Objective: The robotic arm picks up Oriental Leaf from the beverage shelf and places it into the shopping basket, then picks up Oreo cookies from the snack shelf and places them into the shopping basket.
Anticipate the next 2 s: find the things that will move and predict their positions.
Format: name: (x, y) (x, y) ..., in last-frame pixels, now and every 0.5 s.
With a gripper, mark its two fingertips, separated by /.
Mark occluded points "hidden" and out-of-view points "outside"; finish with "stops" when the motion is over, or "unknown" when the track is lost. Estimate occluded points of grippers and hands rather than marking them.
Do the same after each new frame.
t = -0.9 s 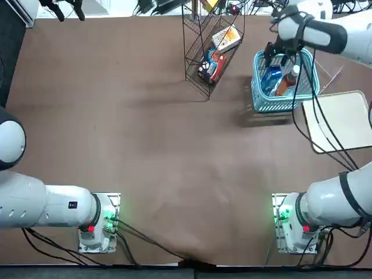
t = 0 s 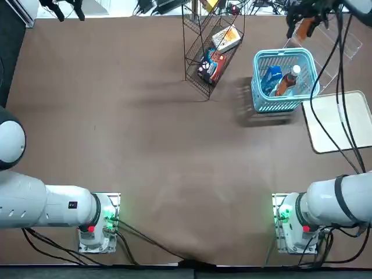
right gripper: (289, 37)/(309, 36) (307, 31)/(328, 30) (315, 28)/(337, 28) (315, 26)/(337, 26) (315, 25)/(337, 25)

